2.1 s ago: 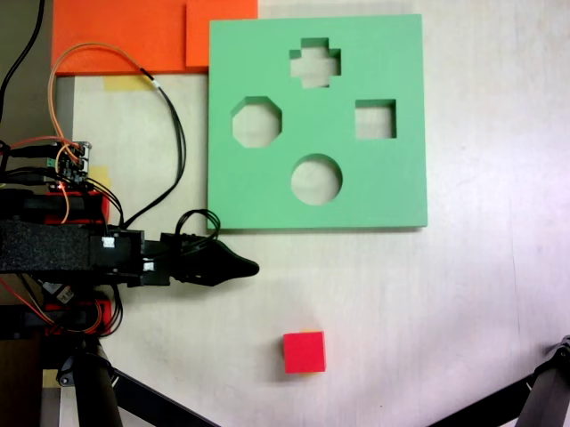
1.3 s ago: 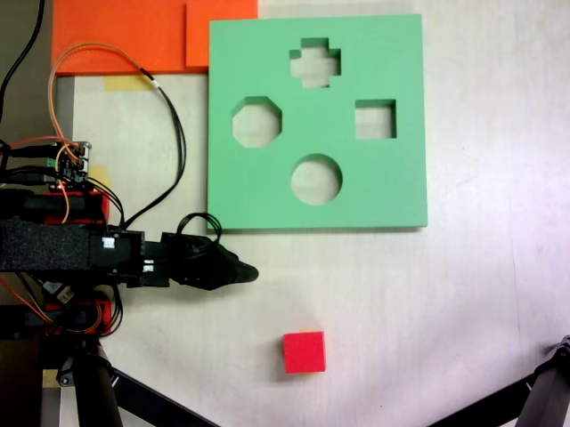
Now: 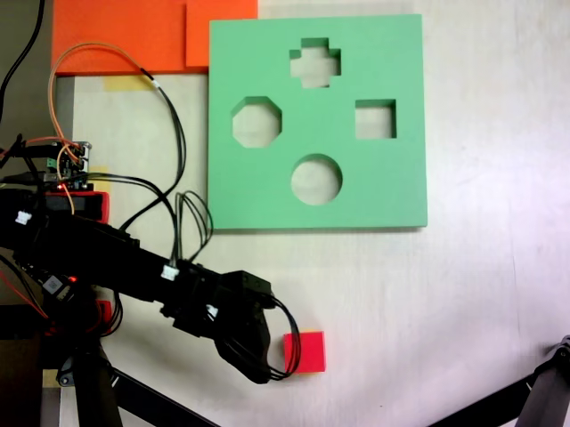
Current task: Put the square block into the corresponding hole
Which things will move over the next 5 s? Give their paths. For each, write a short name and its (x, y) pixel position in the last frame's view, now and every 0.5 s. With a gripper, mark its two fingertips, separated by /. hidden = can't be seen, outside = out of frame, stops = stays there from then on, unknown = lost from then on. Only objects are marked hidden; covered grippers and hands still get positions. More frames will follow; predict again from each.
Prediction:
black robot gripper: (272, 304)/(265, 381) (312, 326)/(306, 409) (315, 320)/(315, 401) (305, 316)/(306, 396) (290, 313)/(293, 391) (281, 306)/(284, 383) (276, 298)/(281, 375) (281, 309)/(285, 385) (290, 319)/(296, 394) (299, 326)/(304, 403) (302, 328)/(307, 405)

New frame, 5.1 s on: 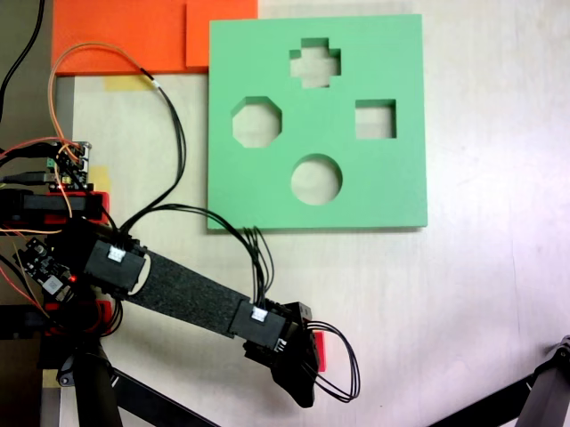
red square block: (305, 351) (305, 351) (306, 352) (306, 360) (296, 370) (278, 349) (276, 283) (304, 226) (310, 166) (321, 133) (362, 121)
black robot gripper: (303, 328)/(308, 406) (305, 330)/(310, 400) (308, 331)/(312, 382) (309, 337)/(313, 382) (300, 346)/(301, 392) (285, 325)/(280, 372) (280, 259)/(271, 310) (301, 199)/(300, 253) (304, 139)/(310, 195) (312, 106)/(322, 162) (353, 94)/(362, 151)

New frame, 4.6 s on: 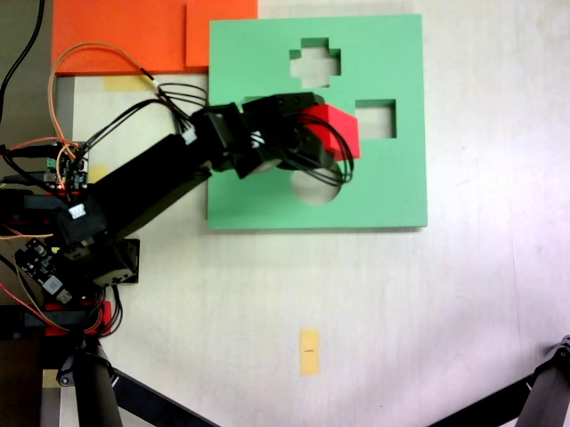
red square block: (330, 133) (370, 118) (370, 118) (370, 116) (369, 113) (369, 115) (371, 115) (374, 115) (375, 115) (379, 114) (380, 113)
black robot gripper: (321, 106)/(330, 163) (361, 92)/(370, 148) (362, 92)/(371, 148) (361, 90)/(370, 145) (360, 87)/(369, 141) (360, 90)/(370, 142) (363, 91)/(373, 142) (366, 91)/(376, 142) (369, 92)/(377, 143) (374, 92)/(378, 141) (375, 91)/(379, 139)

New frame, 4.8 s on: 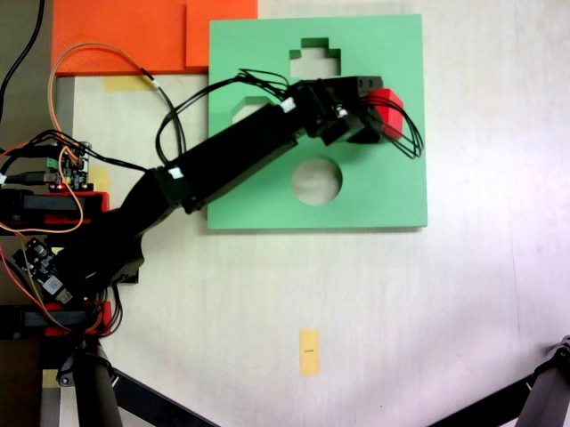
black robot gripper: (377, 92)/(379, 140) (373, 89)/(377, 137) (370, 87)/(375, 136) (368, 88)/(373, 137) (367, 91)/(372, 145) (368, 94)/(372, 154) (369, 97)/(371, 164) (353, 90)/(363, 170) (328, 108)/(345, 184) (290, 163)/(313, 210) (282, 237)/(295, 251)

